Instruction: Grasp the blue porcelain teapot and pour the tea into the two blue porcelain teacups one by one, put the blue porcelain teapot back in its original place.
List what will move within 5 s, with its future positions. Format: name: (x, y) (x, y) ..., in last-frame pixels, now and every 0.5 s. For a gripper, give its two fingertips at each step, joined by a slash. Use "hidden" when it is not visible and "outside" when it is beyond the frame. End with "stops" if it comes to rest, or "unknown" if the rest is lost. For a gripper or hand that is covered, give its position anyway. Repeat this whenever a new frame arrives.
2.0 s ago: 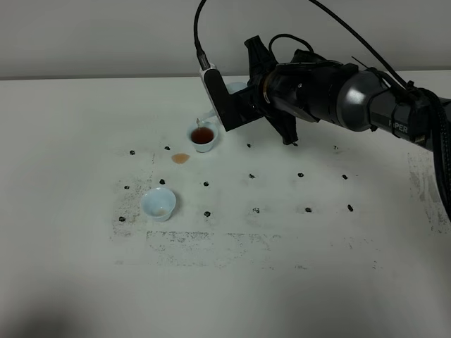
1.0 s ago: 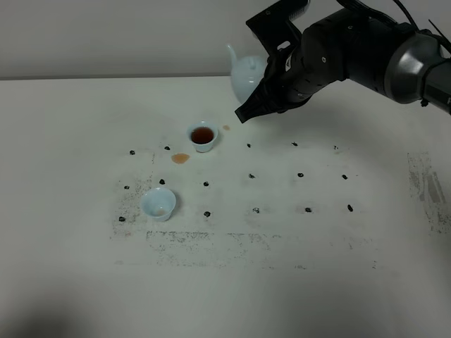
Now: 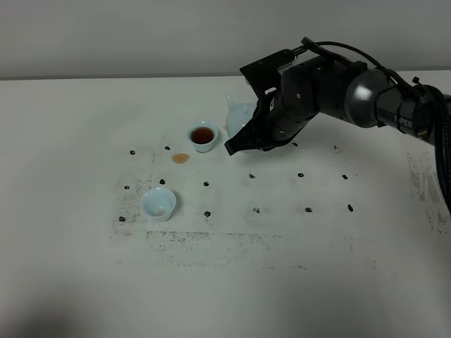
pale blue porcelain teapot: (246, 125) (254, 111) (262, 131) (228, 169) (219, 184) (216, 186) (212, 184) (208, 181) (202, 171) (195, 165) (192, 167)
black robot gripper: (258, 144)/(265, 140) (266, 131)/(273, 127) (280, 150)/(285, 145) (253, 181)/(255, 174) (245, 192)/(246, 184) (243, 192)/(242, 184) (238, 188)/(236, 180) (234, 184)/(232, 176) (228, 173)/(225, 166) (221, 166)/(218, 159) (218, 167)/(214, 160)

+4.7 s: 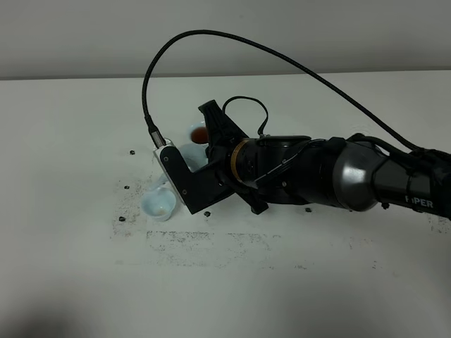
pale blue porcelain teapot: (192, 166) (192, 168) (192, 169) (193, 168) (196, 166) (197, 165) (198, 164) (199, 163) stops

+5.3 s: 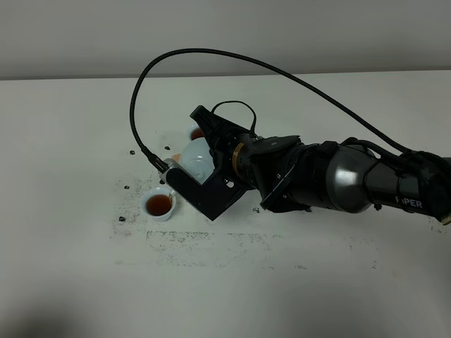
pale blue porcelain teapot: (200, 161) (200, 159) (192, 148) (196, 152) (199, 193) (204, 197) (222, 167) (290, 123) (333, 109) (338, 117) (342, 122)
black robot gripper: (223, 160)/(218, 154) (223, 159)/(218, 153) (220, 150)/(216, 142) (220, 168)/(224, 161) (217, 212)/(223, 206) (220, 216)/(227, 211) (239, 187)/(245, 181) (306, 145)/(313, 141) (343, 132)/(351, 130) (347, 138)/(354, 136) (350, 143)/(357, 141)

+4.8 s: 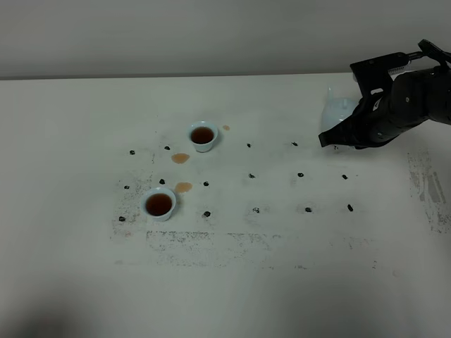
pale blue porcelain teapot: (342, 120) (342, 126) (342, 130) (343, 131) (344, 134) stops
black robot gripper: (350, 141)/(357, 139) (350, 147)/(357, 144) (350, 151)/(357, 149) (350, 153)/(358, 151) (348, 157)/(362, 153) (346, 160)/(367, 154) (394, 160)/(413, 154) outside outside outside outside

